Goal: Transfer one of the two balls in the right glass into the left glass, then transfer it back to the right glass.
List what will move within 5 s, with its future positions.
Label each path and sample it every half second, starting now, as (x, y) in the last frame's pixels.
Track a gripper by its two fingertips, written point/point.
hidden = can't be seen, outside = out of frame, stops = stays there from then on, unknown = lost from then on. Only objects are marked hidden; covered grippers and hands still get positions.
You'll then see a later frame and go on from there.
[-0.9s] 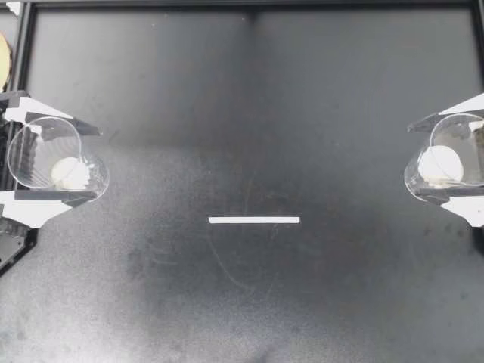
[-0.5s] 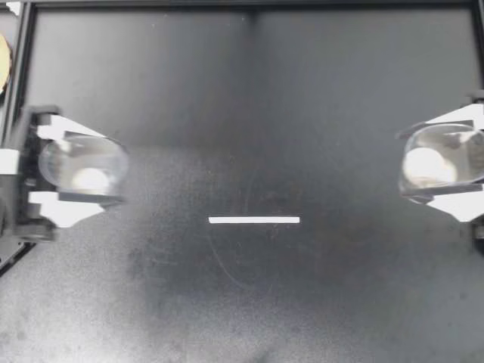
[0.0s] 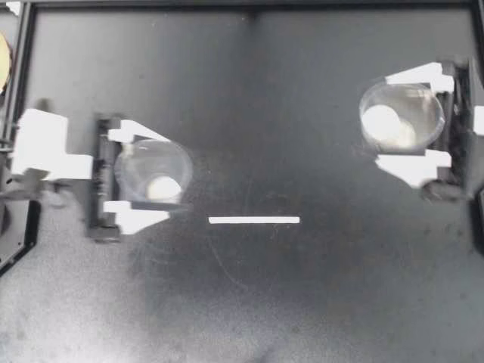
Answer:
clear plastic glass: (154, 172) (204, 172) (241, 171) (267, 171) (276, 171) (279, 170) (280, 169) (280, 170) (274, 168) (252, 156) (266, 106)
clear plastic glass: (402, 117) (359, 79) (324, 75) (302, 71) (299, 70) (297, 69) (295, 68) (301, 68) (345, 83) (409, 132) (377, 182)
white ball: (164, 192) (203, 182) (240, 183) (266, 185) (276, 188) (278, 185) (279, 184) (278, 183) (273, 177) (251, 155) (264, 90)
white ball: (380, 124) (346, 84) (319, 77) (302, 75) (303, 83) (301, 84) (297, 90) (288, 126) (263, 178) (243, 165) (253, 108)
white ball: (398, 135) (366, 77) (332, 65) (310, 55) (307, 51) (306, 51) (303, 56) (304, 74) (343, 75) (396, 147) (364, 194)
robot's left gripper: (180, 148)/(180, 205) (223, 147)/(223, 205) (265, 147)/(267, 205) (281, 142)/(284, 202) (289, 142)/(292, 202) (291, 141)/(296, 198) (291, 141)/(296, 199) (291, 141)/(296, 199) (284, 144)/(288, 202) (258, 127)/(258, 189) (281, 47)/(283, 114)
robot's right gripper: (356, 147)/(363, 81) (313, 105)/(328, 35) (274, 88)/(289, 22) (263, 88)/(276, 32) (261, 92)/(274, 46) (261, 89)/(274, 51) (258, 90)/(269, 55) (257, 86)/(271, 46) (309, 91)/(337, 22) (380, 167)/(385, 99) (340, 224)/(332, 161)

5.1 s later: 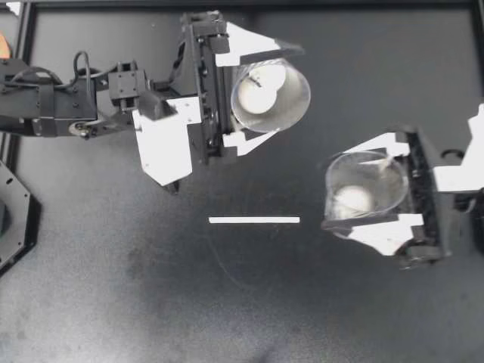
clear plastic glass: (271, 95) (277, 71) (279, 76) (282, 80) (279, 79) (276, 78) (270, 92) (239, 120) (187, 145) (135, 166) (97, 163)
clear plastic glass: (365, 192) (314, 199) (302, 198) (291, 197) (291, 197) (291, 197) (290, 197) (307, 195) (347, 187) (380, 172) (383, 172)
white ball: (268, 75) (272, 56) (272, 67) (272, 77) (273, 82) (274, 87) (273, 111) (240, 126) (191, 154) (150, 181) (116, 182)
white ball: (257, 95) (275, 82) (277, 92) (279, 102) (278, 113) (277, 124) (283, 176) (298, 203) (334, 197) (362, 183) (365, 182)
white ball: (353, 203) (315, 216) (302, 213) (289, 211) (290, 211) (291, 212) (292, 213) (307, 210) (343, 198) (374, 185) (380, 189)
robot's left gripper: (283, 43)/(285, 109) (292, 33)/(295, 88) (295, 43)/(302, 88) (297, 59)/(304, 99) (294, 60)/(300, 99) (290, 63)/(298, 98) (281, 47)/(292, 93) (249, 76)/(265, 141) (199, 105)/(213, 171) (156, 137)/(160, 198) (121, 132)/(124, 193)
robot's right gripper: (329, 227)/(321, 164) (283, 238)/(279, 178) (262, 240)/(260, 181) (261, 233)/(260, 174) (261, 233)/(259, 174) (260, 232)/(259, 173) (259, 232)/(258, 173) (270, 231)/(268, 173) (317, 226)/(313, 165) (344, 209)/(342, 145) (348, 209)/(345, 146)

